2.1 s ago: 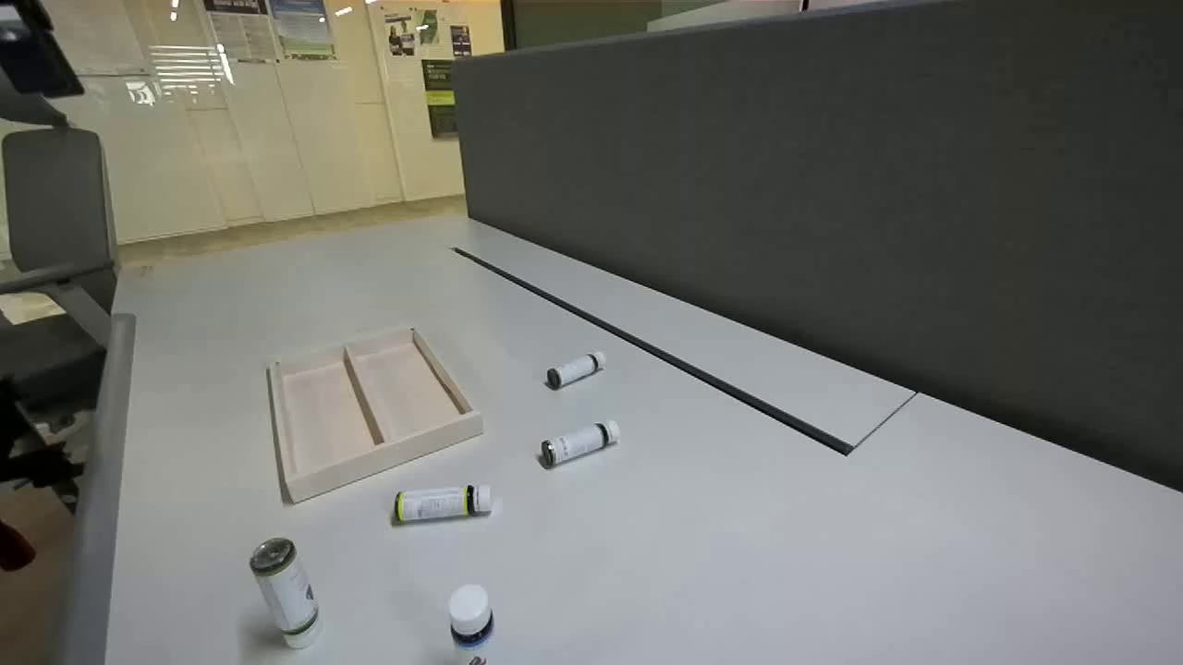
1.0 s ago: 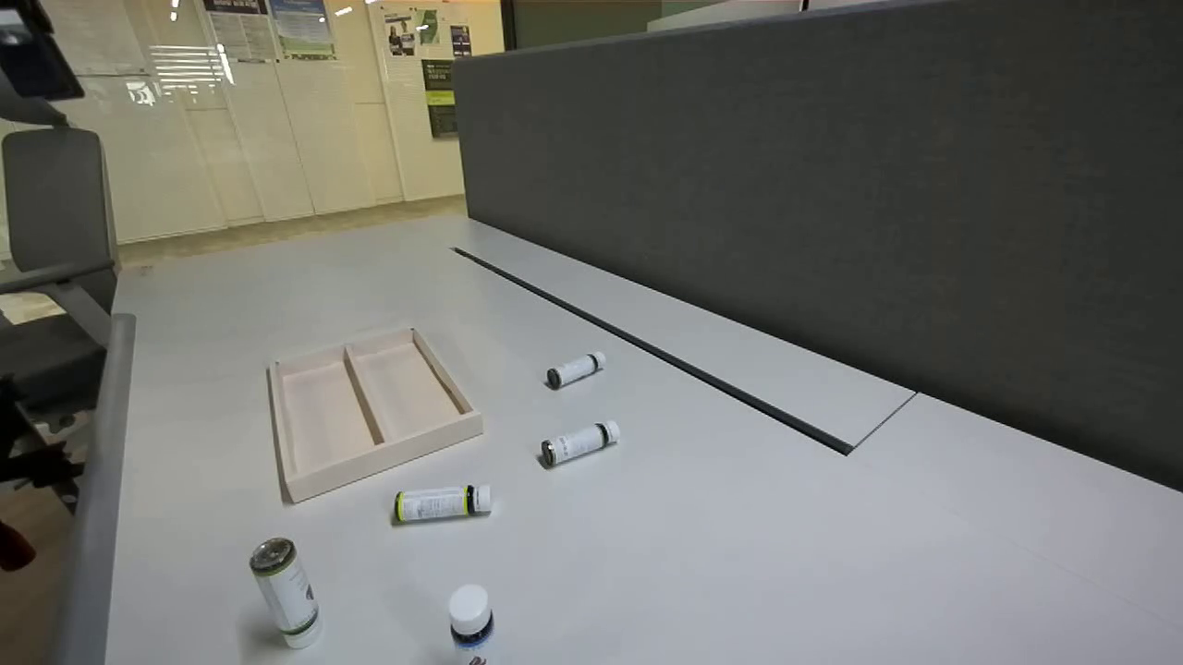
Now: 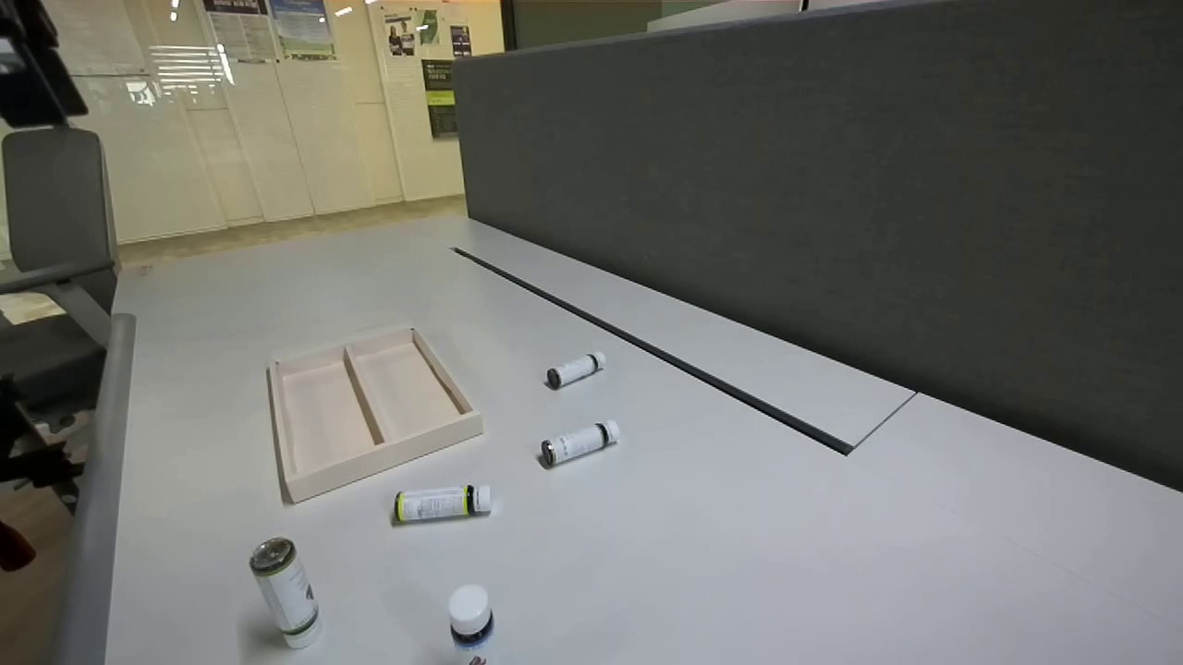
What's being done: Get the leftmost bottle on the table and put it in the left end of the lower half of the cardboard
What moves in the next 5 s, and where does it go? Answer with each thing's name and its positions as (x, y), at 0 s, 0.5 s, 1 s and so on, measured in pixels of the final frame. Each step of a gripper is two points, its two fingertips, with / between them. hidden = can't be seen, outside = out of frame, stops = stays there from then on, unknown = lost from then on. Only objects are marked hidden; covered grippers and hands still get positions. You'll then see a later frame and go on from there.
small bottle with white cap and white-green label: (287, 593) (287, 593) (287, 593) (287, 593) (287, 593) (287, 593) (287, 593) (287, 593) (287, 593) (286, 588) (278, 519)
gripper: (44, 118)/(67, 112) (17, 132)/(34, 126) outside outside (103, 405)/(100, 348) (200, 542)/(180, 458) (303, 554)/(268, 475) (312, 602)/(282, 506) (283, 617)/(271, 503) (281, 635)/(278, 523) (277, 608)/(277, 558)

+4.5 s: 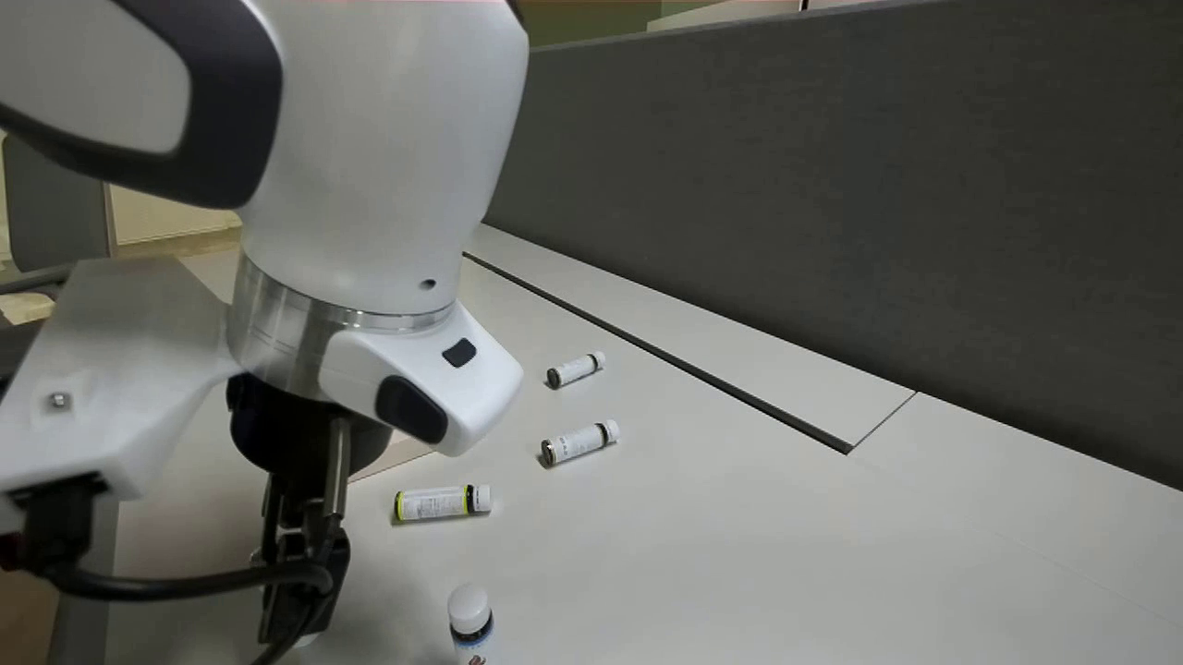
small bottle with white cap and white-green label: (287, 593) (279, 524) (271, 454) (292, 378) (295, 363) (298, 362) (301, 360) (315, 362) (329, 368) (334, 381) (335, 395)
gripper: (281, 635)/(278, 519) (277, 611)/(278, 558) (268, 488)/(265, 459) (290, 374)/(278, 359) (292, 365)/(279, 354) (302, 357)/(288, 347) (301, 356)/(285, 350) (314, 362)/(297, 357) (340, 367)/(324, 363) (330, 382)/(288, 370) (343, 383)/(286, 362)

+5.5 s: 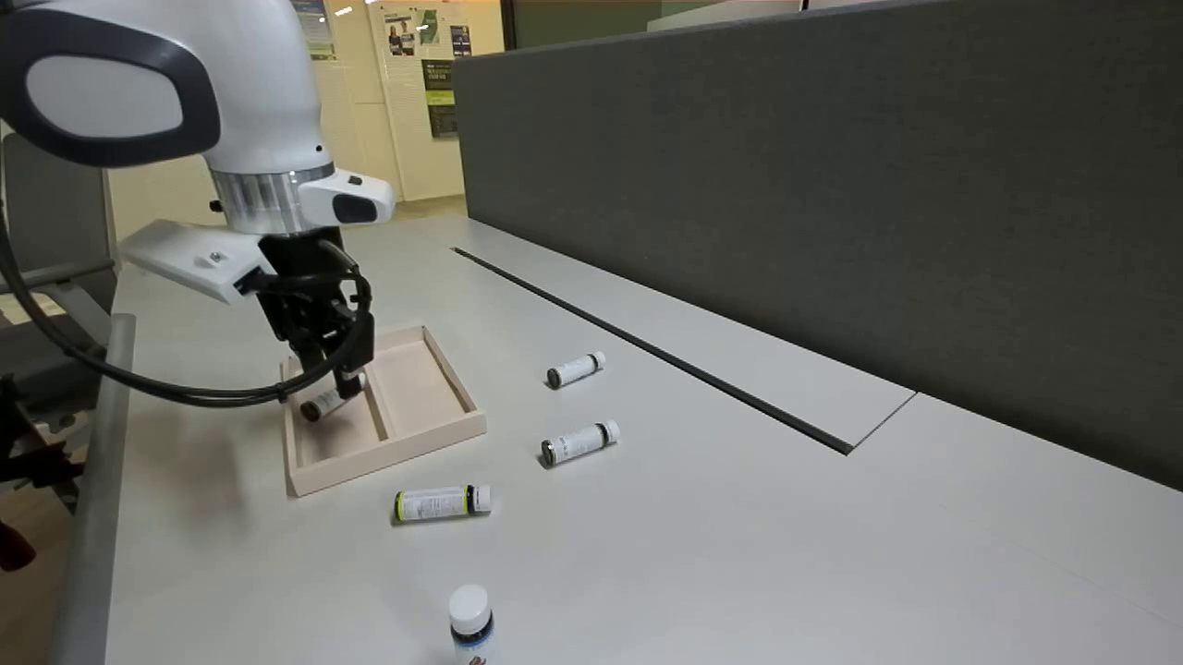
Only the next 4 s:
small bottle with white cap and white-green label: (335, 395) (335, 395) (332, 391) (329, 387) (326, 382) (320, 373) (316, 362) stops
gripper: (352, 393)/(318, 378) (341, 389)/(337, 387) (336, 405)/(336, 404) (327, 401)/(327, 400) (325, 389)/(325, 388) (321, 394)/(321, 393) (313, 374)/(313, 374) (310, 356)/(310, 356) (343, 320)/(333, 314)

